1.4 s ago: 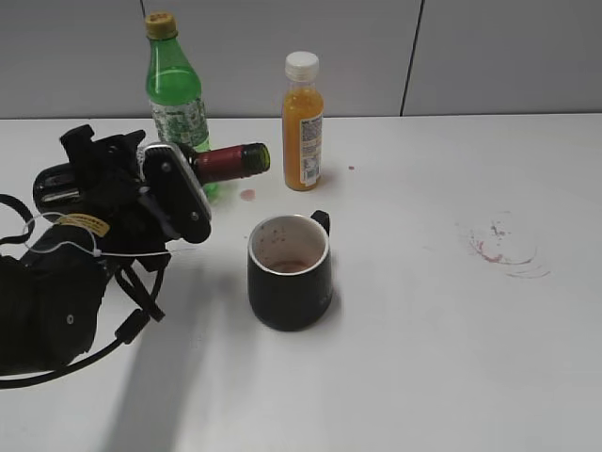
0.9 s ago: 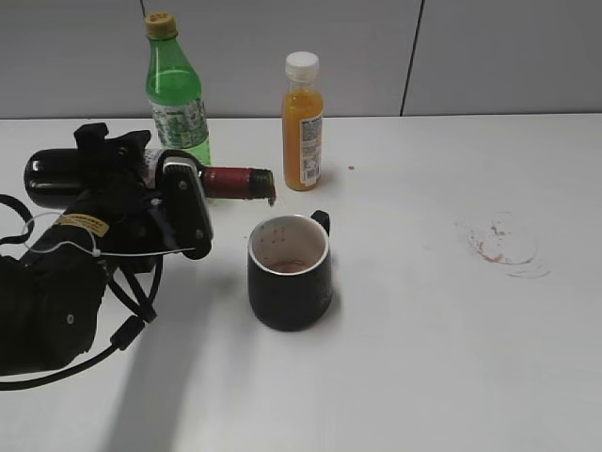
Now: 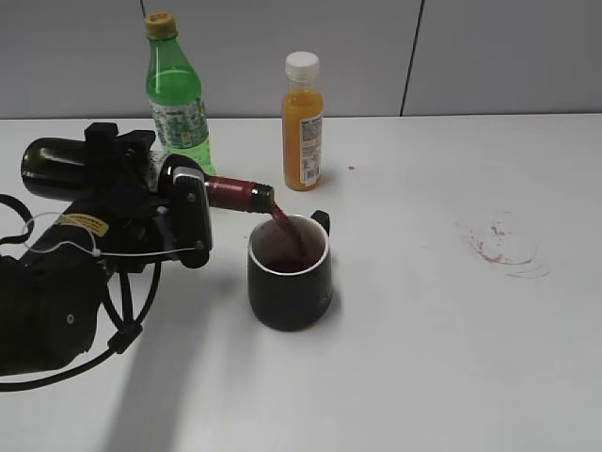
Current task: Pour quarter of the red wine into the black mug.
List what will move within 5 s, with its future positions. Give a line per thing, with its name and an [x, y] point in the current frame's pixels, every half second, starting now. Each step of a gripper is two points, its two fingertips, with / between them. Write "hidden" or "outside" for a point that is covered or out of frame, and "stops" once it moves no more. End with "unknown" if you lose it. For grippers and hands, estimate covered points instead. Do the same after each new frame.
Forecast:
red wine bottle: [134, 178] [145, 178] [157, 179] [147, 172] [108, 157] [77, 140] [53, 143] [69, 171] [86, 174] [91, 178] [86, 181]
robot's left gripper: [143, 135]/[149, 184] [150, 137]/[163, 185] [162, 141]/[193, 186] [122, 147]/[175, 167] [84, 142]/[139, 144] [66, 122]/[116, 128] [50, 123]/[95, 135] [66, 149]/[106, 161] [102, 154]/[138, 172] [78, 152]/[124, 169] [49, 97]/[102, 119]

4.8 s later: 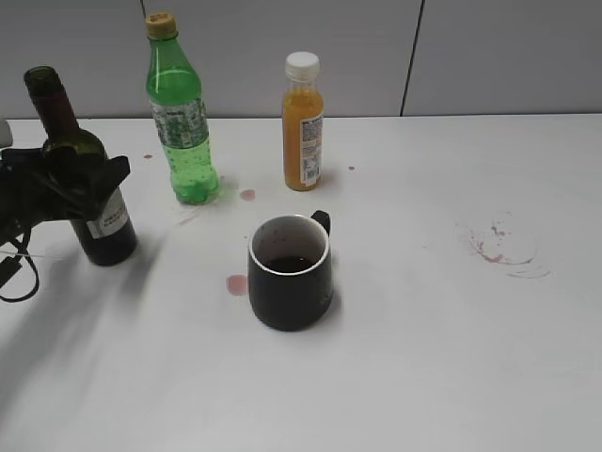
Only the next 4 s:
robot's left gripper: [65, 140]/[114, 158] [6, 18]/[71, 48] outside outside outside outside outside outside unknown

